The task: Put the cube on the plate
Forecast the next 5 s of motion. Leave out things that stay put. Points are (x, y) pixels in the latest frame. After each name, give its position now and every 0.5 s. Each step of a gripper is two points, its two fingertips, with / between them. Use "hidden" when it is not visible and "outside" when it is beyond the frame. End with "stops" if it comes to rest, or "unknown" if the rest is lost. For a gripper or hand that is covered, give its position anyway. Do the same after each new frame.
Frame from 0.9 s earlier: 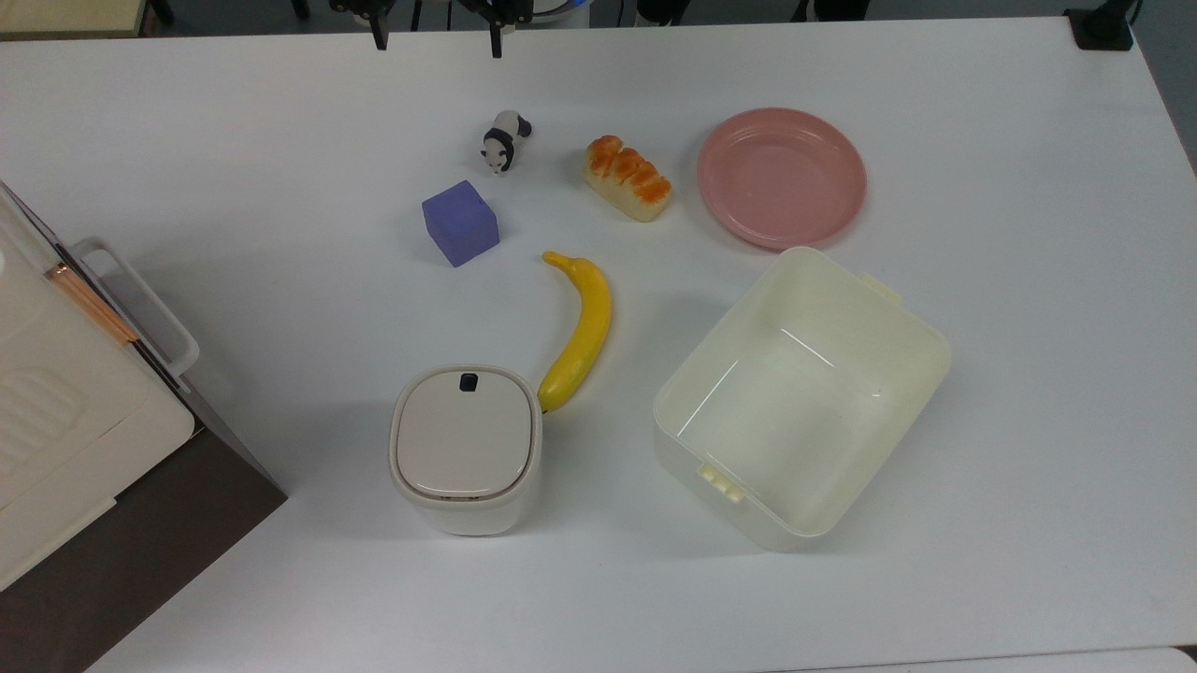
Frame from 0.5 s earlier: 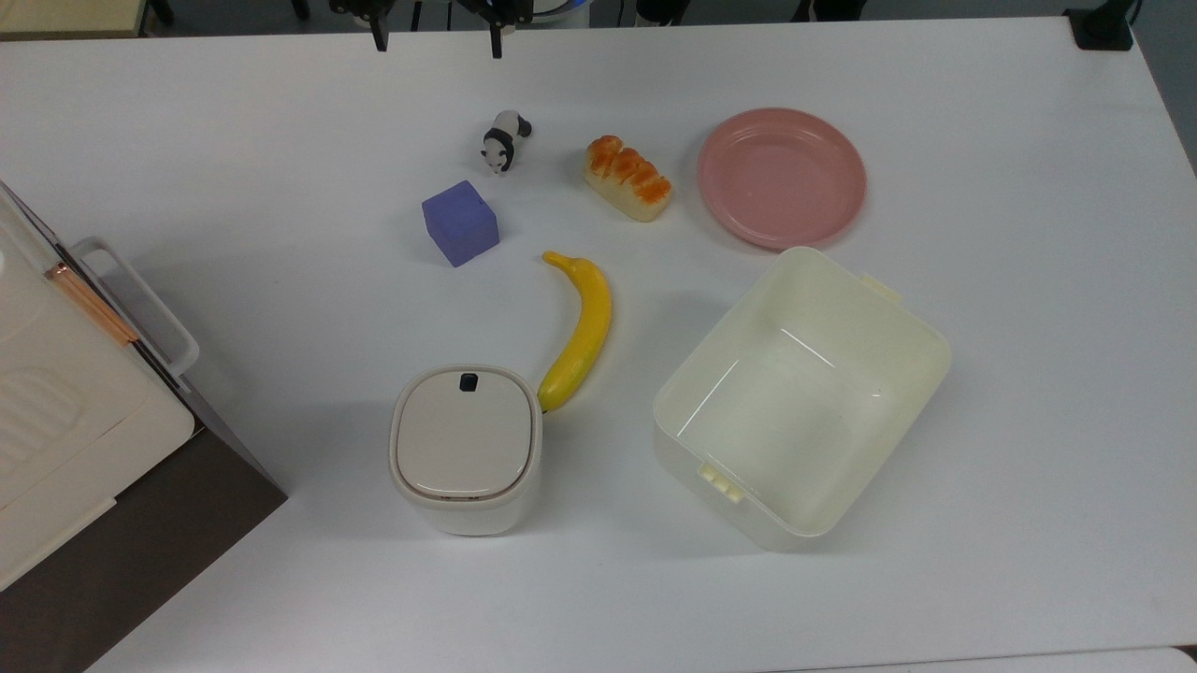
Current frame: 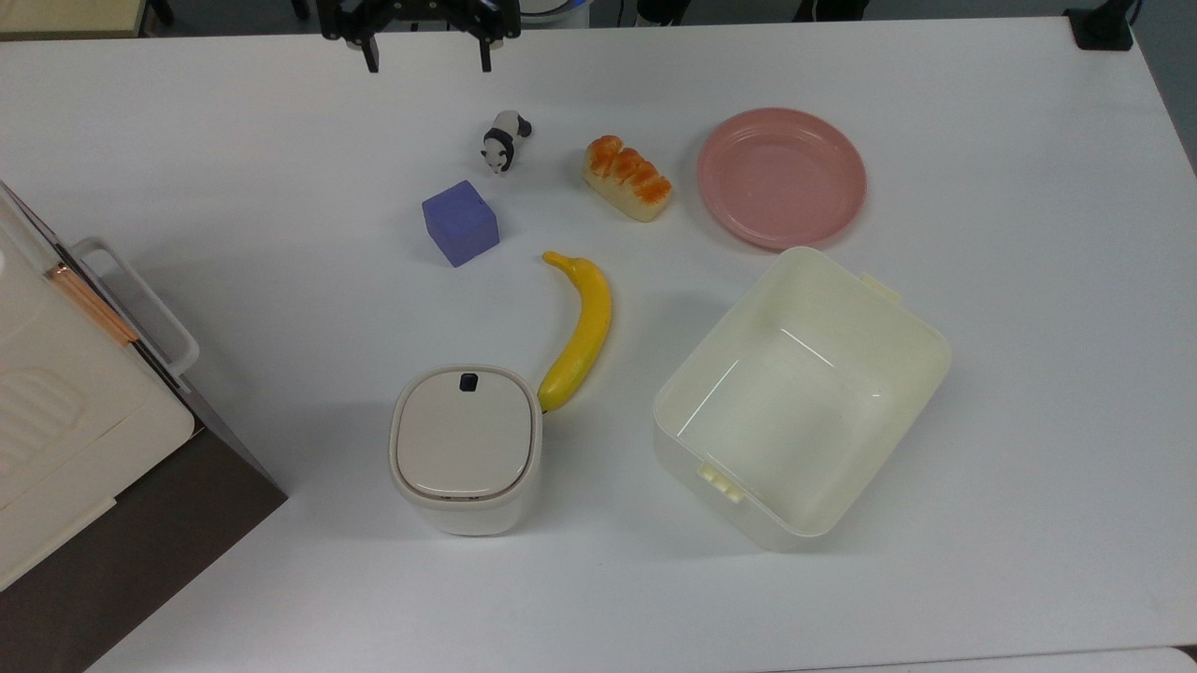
purple cube: (460, 222) (460, 222) (460, 222) (460, 222) (460, 222) (513, 207) (663, 174) (753, 141) (763, 189) stops
gripper: (379, 65)/(480, 64) (368, 101)/(461, 89) (366, 158)/(448, 133) (413, 219)/(483, 187) (438, 238)/(484, 214) (482, 222)/(523, 199) (646, 180)/(683, 156) (747, 148)/(778, 125) (751, 155)/(804, 120) (691, 169)/(762, 141) (515, 140)/(609, 137)

